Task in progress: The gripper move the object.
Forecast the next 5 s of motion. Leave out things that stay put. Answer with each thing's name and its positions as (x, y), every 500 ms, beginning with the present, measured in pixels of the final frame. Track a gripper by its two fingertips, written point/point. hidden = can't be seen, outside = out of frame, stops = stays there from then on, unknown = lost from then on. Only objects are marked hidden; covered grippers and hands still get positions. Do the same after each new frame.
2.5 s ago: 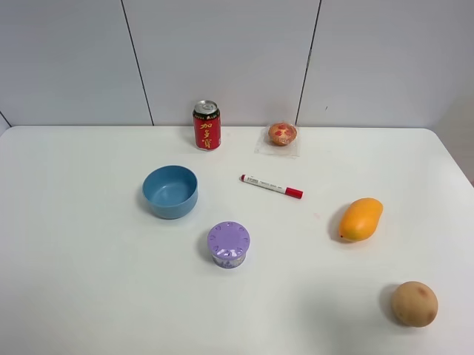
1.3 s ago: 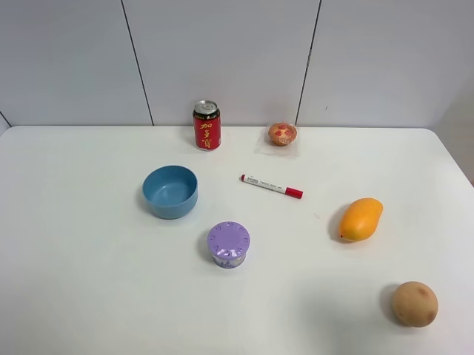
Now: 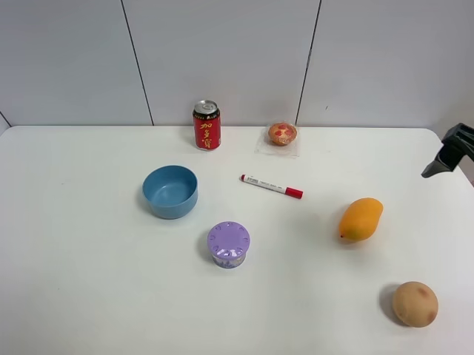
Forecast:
orange-yellow mango: (361, 219) (361, 219) (361, 219) (361, 219) (361, 219) (360, 219) (360, 218) (363, 211) (368, 199) (342, 158) (271, 122)
black robot gripper: (423, 176)/(473, 212) (399, 183)/(450, 218) (375, 190)/(426, 224) (351, 197)/(403, 231) (344, 204)/(393, 235) (340, 209)/(384, 237) (341, 212)/(376, 236) (343, 207)/(378, 224) (346, 196)/(385, 206) (334, 169)/(358, 157) (267, 150)/(289, 126)

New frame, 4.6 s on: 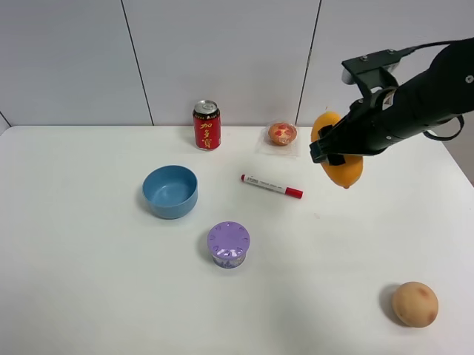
orange-yellow mango: (337, 149) (254, 115) (184, 99) (152, 131) (159, 161) (168, 173) (169, 175) (169, 179) (169, 183) stops
black robot gripper: (331, 163)/(353, 147) (251, 147)/(273, 120) (182, 126)/(199, 99) (149, 154)/(165, 130) (157, 181)/(170, 157) (166, 192)/(179, 168) (166, 193)/(181, 168) (159, 192)/(183, 160) (159, 175)/(195, 138) (174, 144)/(216, 109) (209, 103)/(258, 71)

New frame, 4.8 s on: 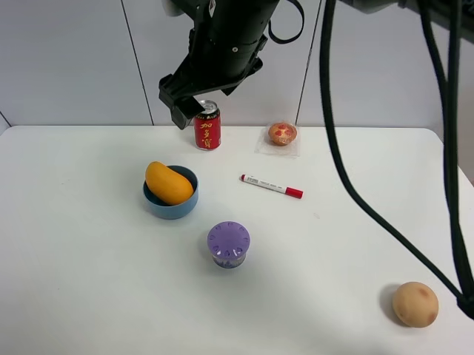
black robot gripper: (182, 129)/(227, 95) (239, 74)/(291, 45) (323, 36)/(384, 14) (424, 40)/(460, 27) outside outside outside outside outside outside outside

